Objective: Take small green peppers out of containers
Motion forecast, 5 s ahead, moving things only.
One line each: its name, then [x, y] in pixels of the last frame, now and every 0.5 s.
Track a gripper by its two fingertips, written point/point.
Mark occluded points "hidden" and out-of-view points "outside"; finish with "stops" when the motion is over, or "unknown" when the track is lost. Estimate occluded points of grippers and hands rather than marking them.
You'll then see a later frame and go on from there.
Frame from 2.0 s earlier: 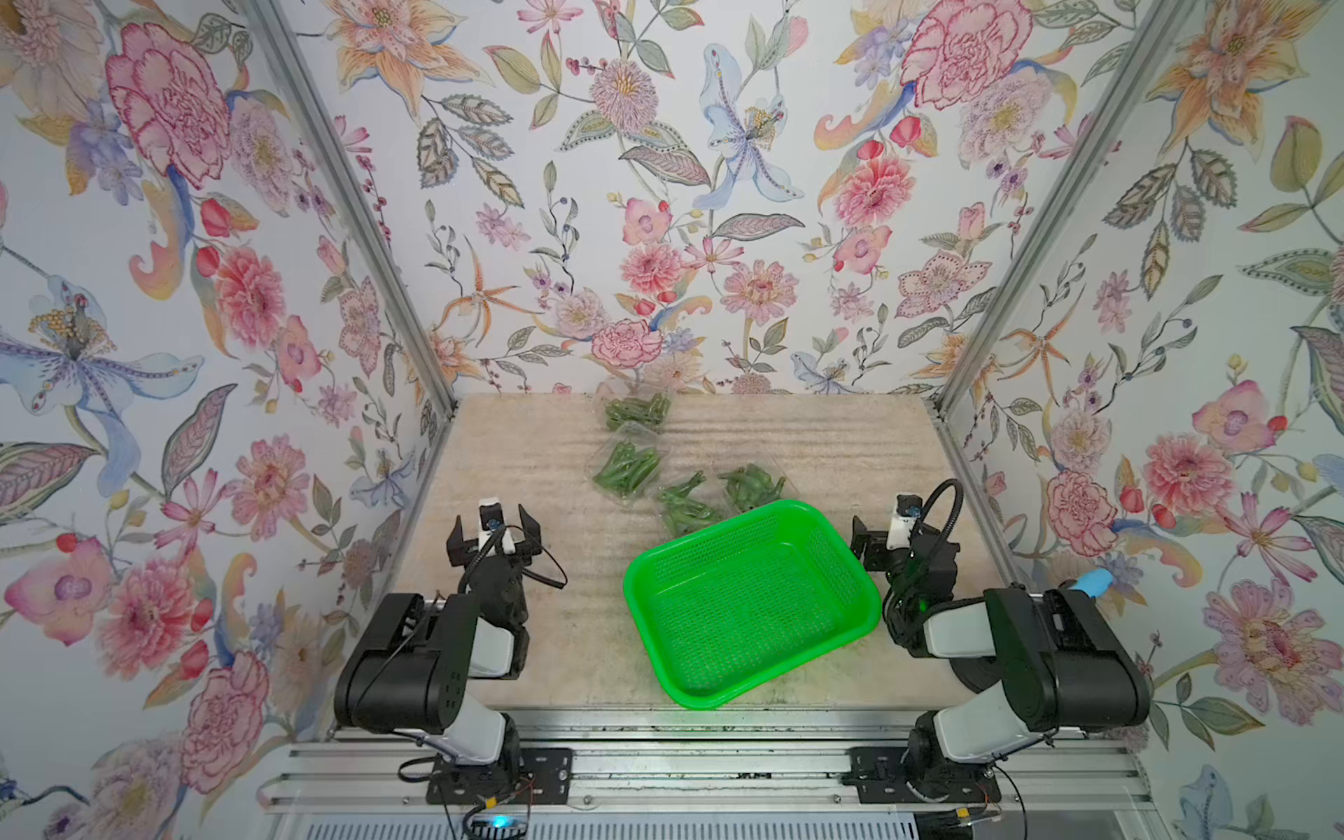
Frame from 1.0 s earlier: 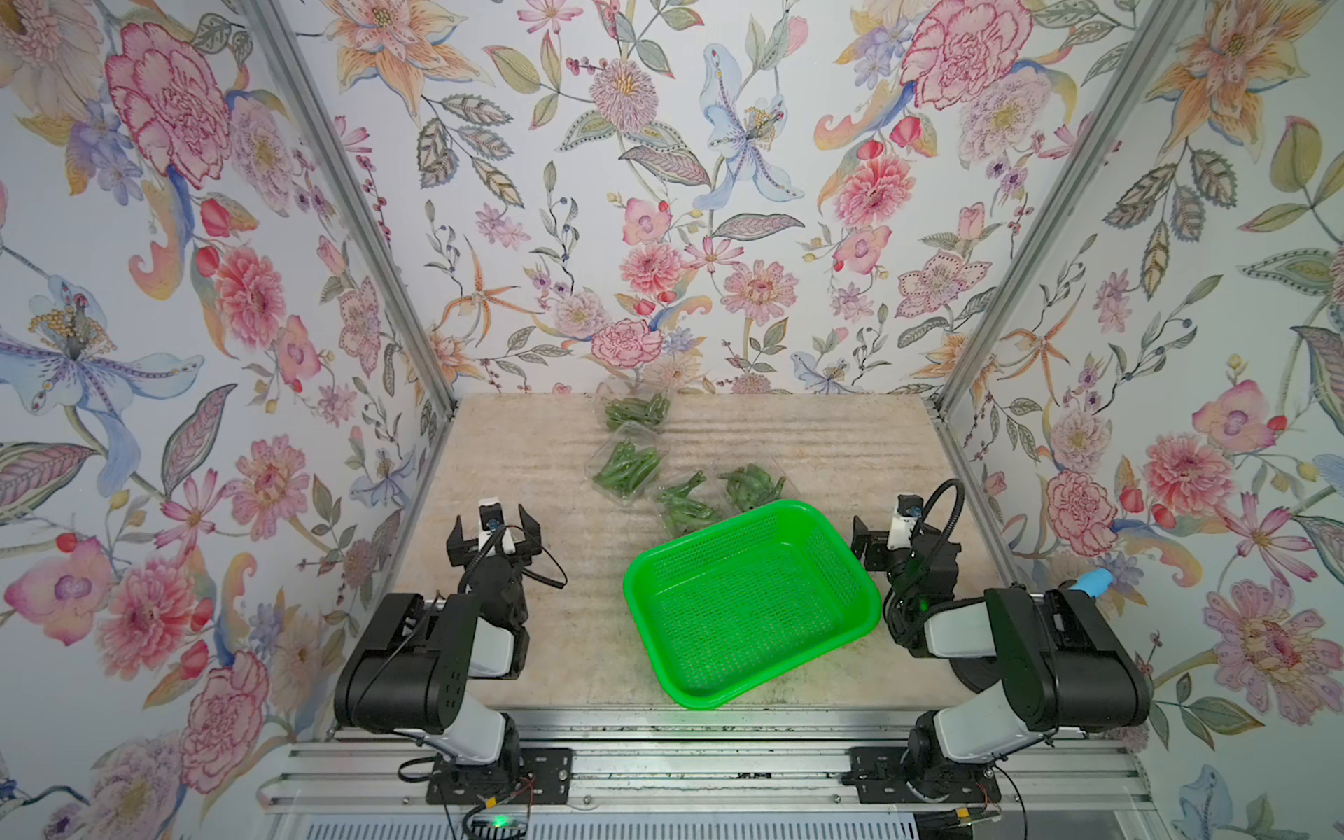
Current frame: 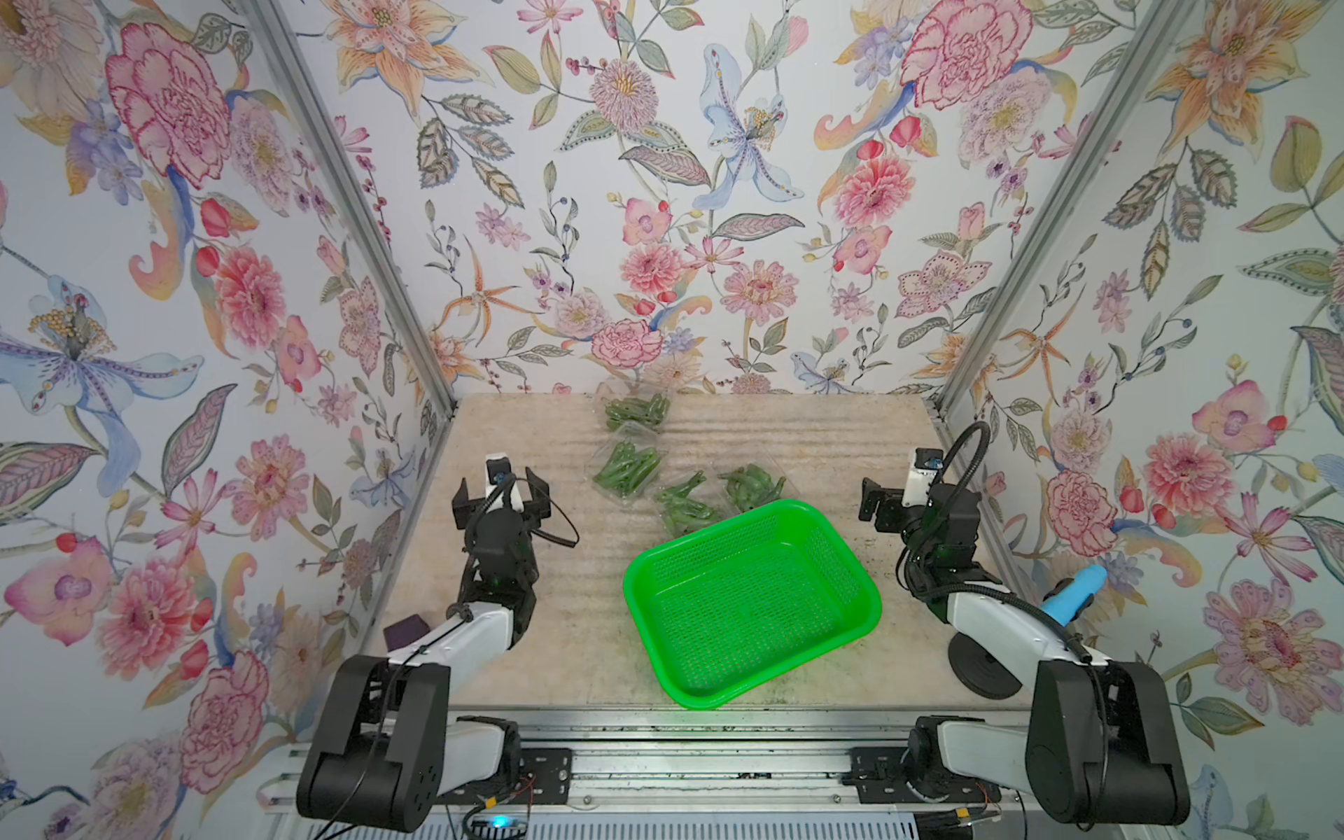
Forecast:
green plastic basket: [752, 601] [752, 601] [757, 597] [785, 582] [819, 553] [835, 538] [837, 538] [846, 535] [873, 524] [878, 512] [876, 512]
robot's left gripper: [468, 480]/[527, 471] [538, 517]/[591, 509] [559, 563]/[610, 556] [586, 546]/[635, 542] [606, 518]/[654, 515] [610, 519]/[658, 518] [610, 496]/[659, 497] [586, 496]/[635, 493] [580, 505]/[628, 500] [578, 517]/[627, 512] [578, 522]/[626, 516]
robot's right gripper: [865, 482]/[919, 485] [823, 504]/[865, 509] [815, 552]/[857, 553] [849, 548]/[884, 548] [872, 499]/[917, 491] [823, 453]/[871, 447] [746, 565]/[785, 552] [746, 586]/[778, 573] [801, 577]/[826, 569] [814, 588]/[835, 573] [801, 565]/[838, 538]

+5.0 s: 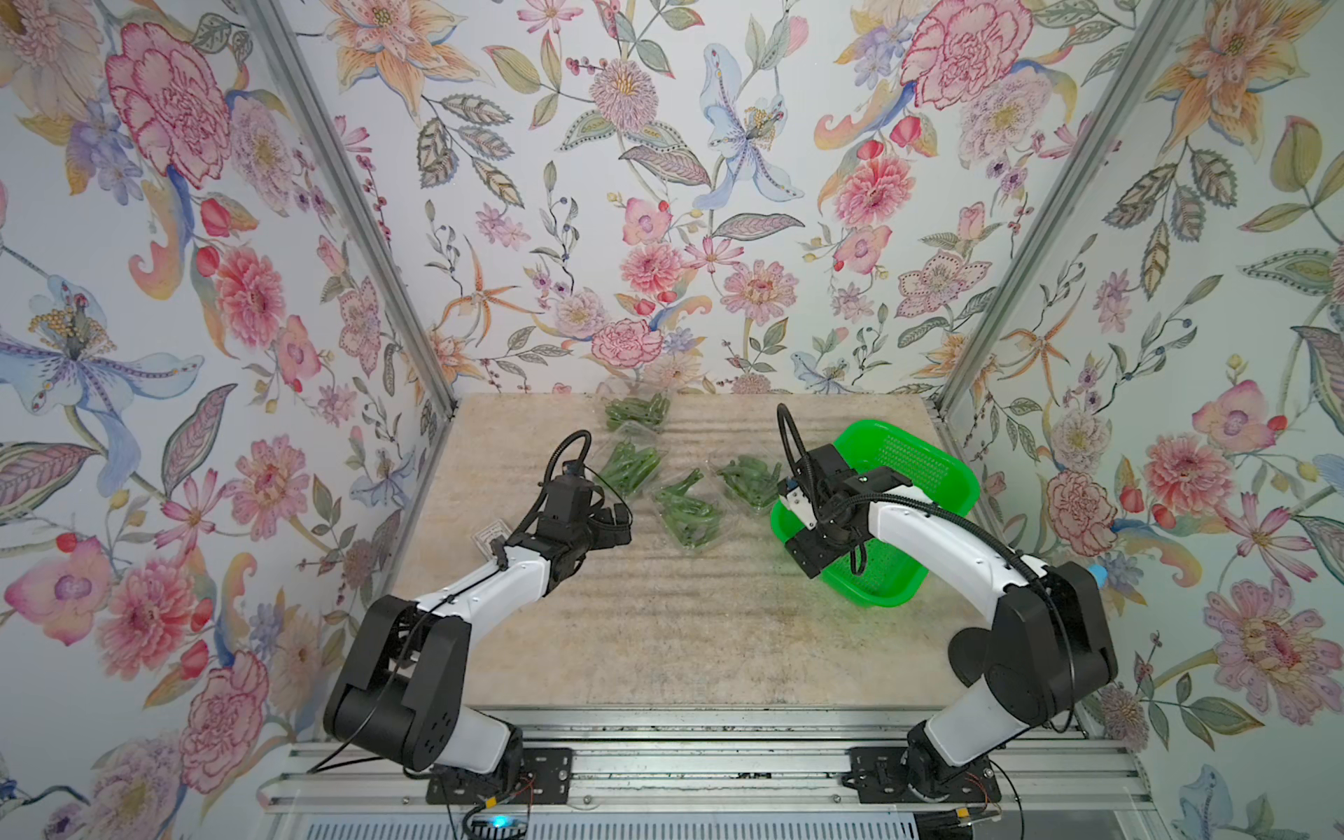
clear container of green peppers: [687, 512] [687, 512] [687, 512] [687, 514] [678, 525] [670, 554] stops
robot's left gripper: [578, 522]/[626, 516] [588, 551]/[632, 542] [591, 549]/[634, 538] [584, 547]/[627, 534] [577, 555]/[618, 538] [595, 575]/[629, 556] stops
robot's right gripper: [801, 565]/[838, 538] [720, 519]/[750, 504] [690, 503]/[720, 491] [684, 490]/[715, 480] [674, 513]/[701, 504] [675, 552]/[702, 539] [673, 546]/[702, 533] [665, 539]/[695, 527] stops

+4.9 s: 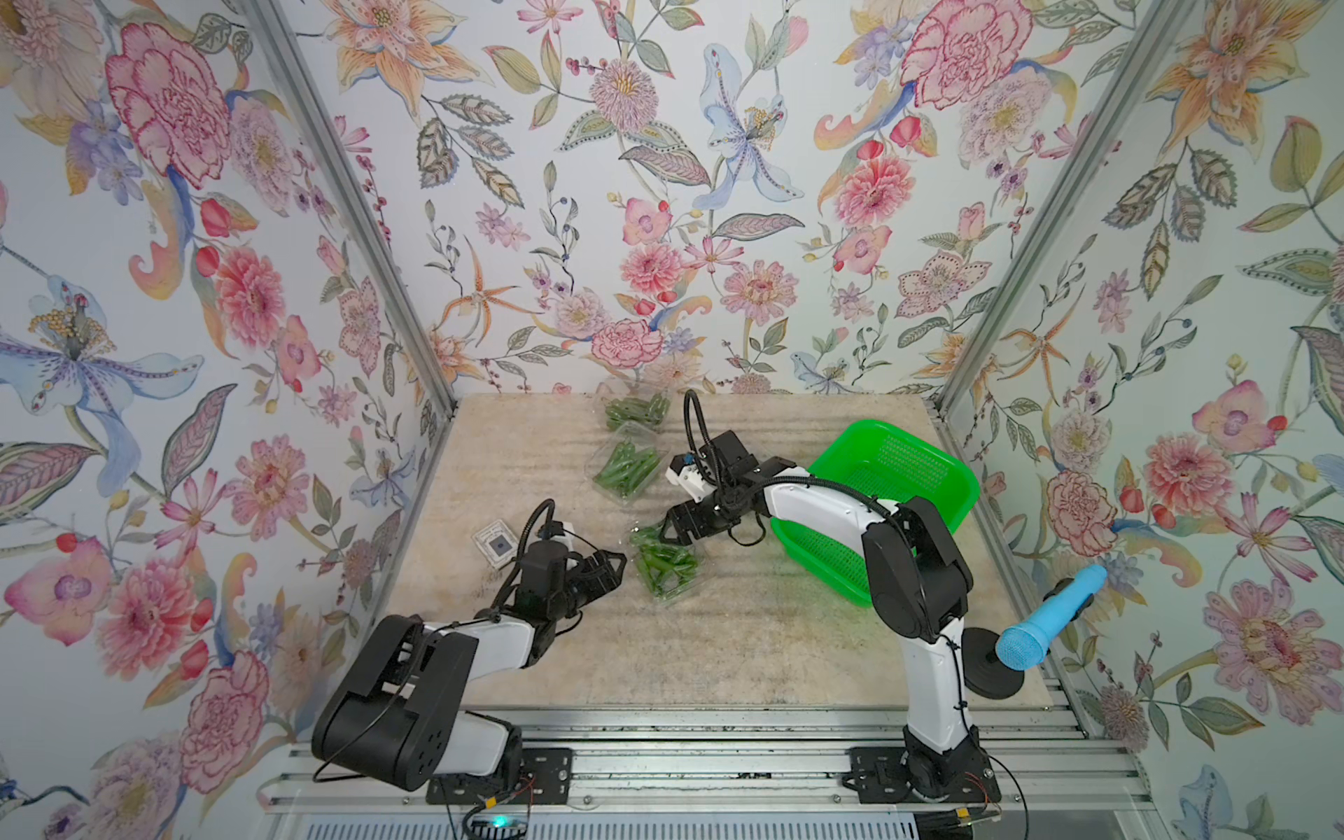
robot's left gripper: [598, 573]/[624, 558] [596, 571]/[622, 557] [596, 575]/[622, 560] [599, 572]/[625, 557] [605, 568]/[629, 553] [612, 551]/[625, 543] stops
robot's right gripper: [661, 539]/[689, 529] [660, 538]/[689, 528] [660, 538]/[688, 528] [660, 539]/[688, 529] [658, 550]/[683, 541] [655, 550]/[683, 540] [665, 512]/[694, 500] [635, 561]/[658, 541] [618, 588]/[643, 565] stops

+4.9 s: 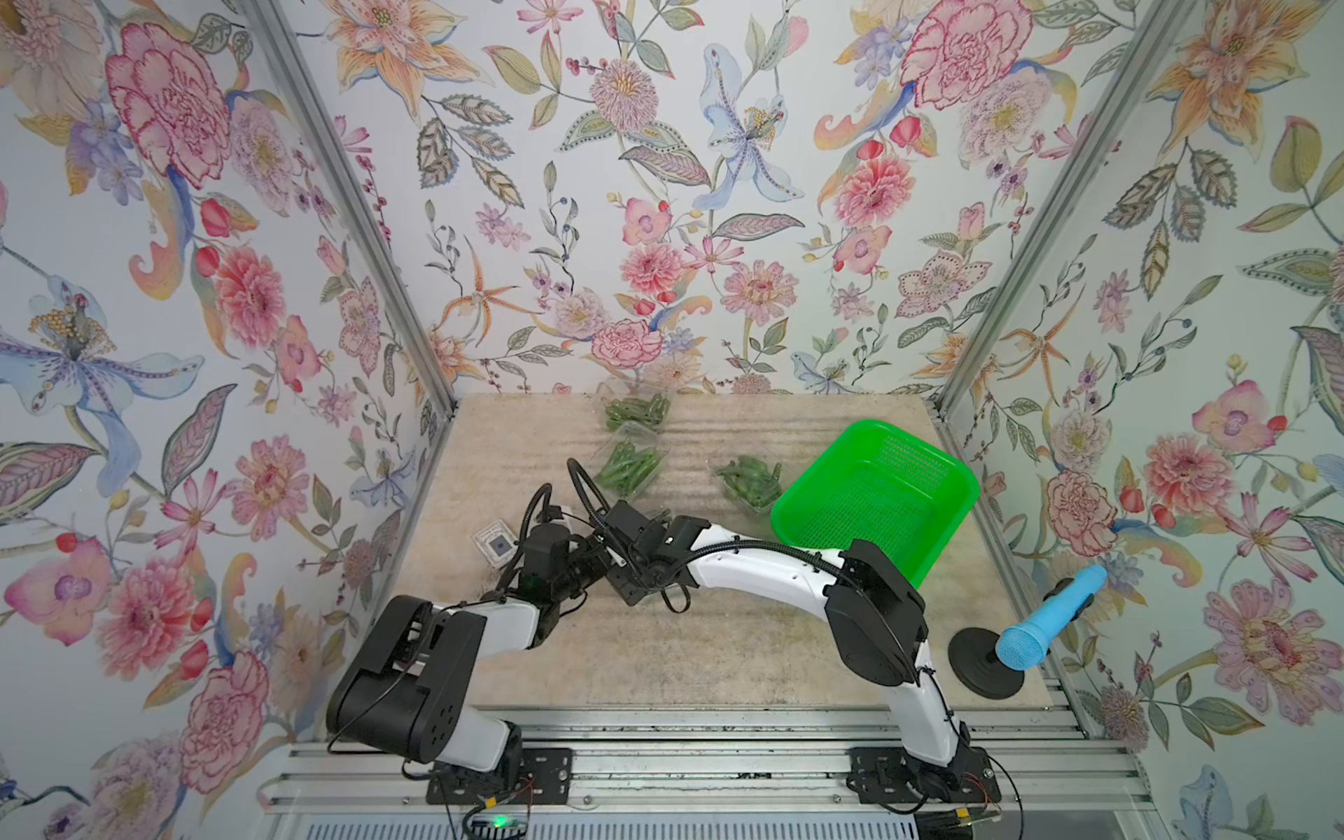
robot's right gripper: [620, 582]/[637, 568] [625, 568]/[626, 568] [616, 568]/[636, 556] [616, 570]/[635, 558] [616, 571]/[627, 564] [625, 575]/[625, 575] [625, 564]/[625, 563] [641, 559]/[651, 551] [629, 621]/[642, 593] [619, 628]/[632, 596] [617, 609]/[629, 583]

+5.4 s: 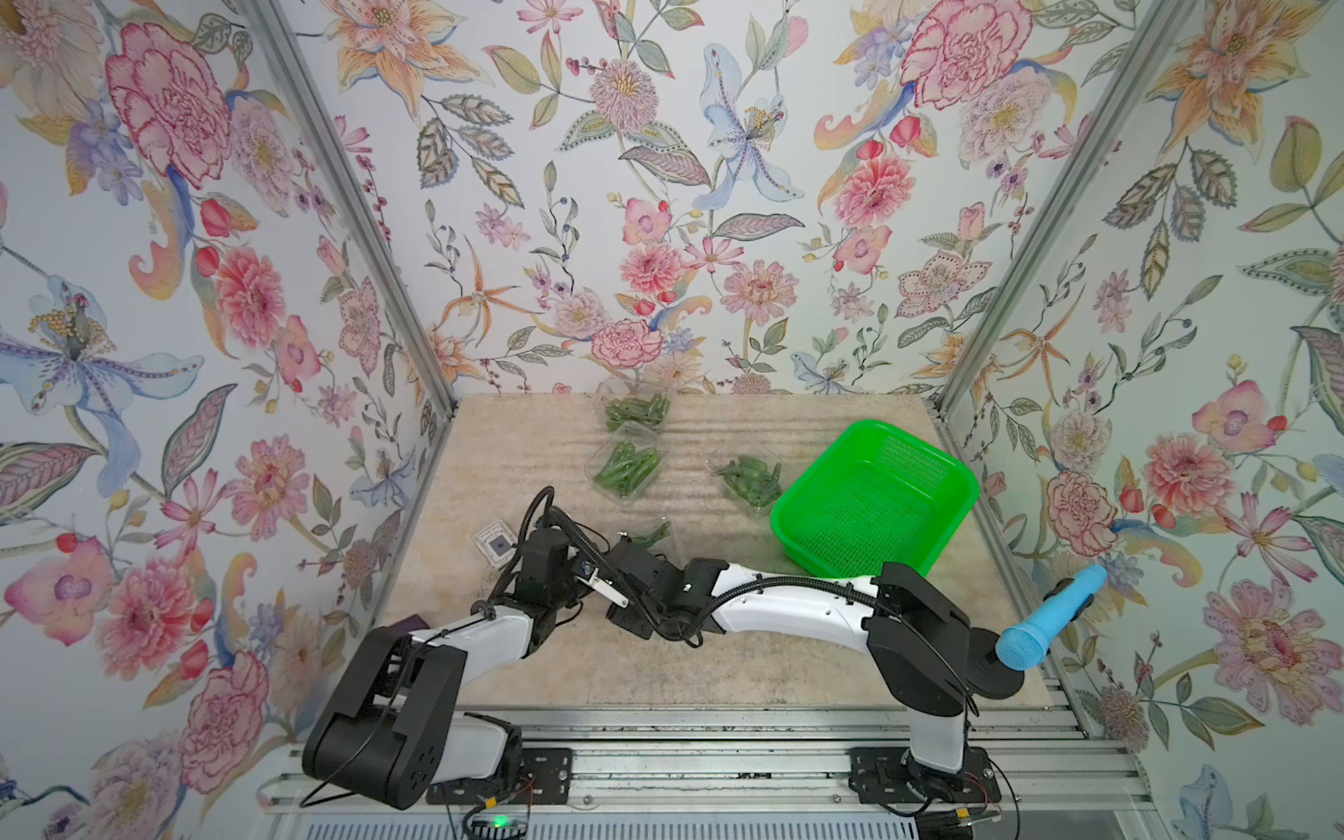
robot's right gripper: [616, 608]/[630, 581] [619, 607]/[632, 583] [625, 596]/[631, 584] [628, 585]/[635, 570] [630, 566]/[631, 563] [640, 558]/[641, 558] [663, 537]/[663, 536] [639, 580]/[655, 558] [626, 611]/[642, 581] [624, 604]/[640, 576] [627, 583]/[642, 557]

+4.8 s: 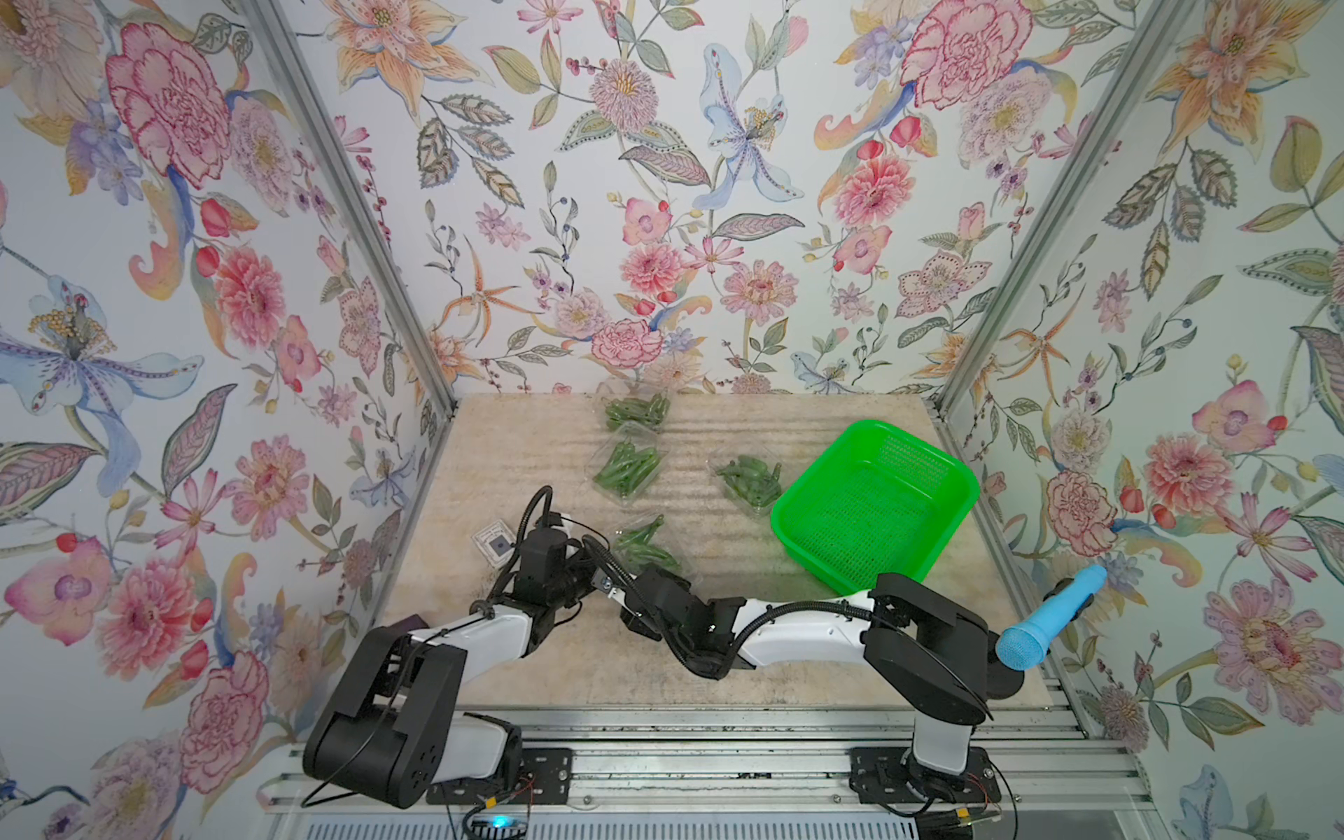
robot's left gripper: [611, 559]/[611, 558] [611, 558]/[611, 558] [609, 558]/[610, 558] [607, 556]/[608, 555] [602, 561]/[603, 560] [593, 561]/[596, 558] [587, 563]/[598, 557] [576, 557]/[589, 549] [572, 562]/[585, 554] stops
robot's right gripper: [628, 593]/[643, 567] [627, 567]/[639, 549] [634, 545]/[636, 543] [651, 525]/[652, 524] [659, 511]/[662, 509] [669, 516]/[690, 505] [691, 510]/[727, 495] [668, 522]/[690, 513] [643, 545]/[656, 545] [635, 549]/[654, 553] [623, 538]/[634, 541]

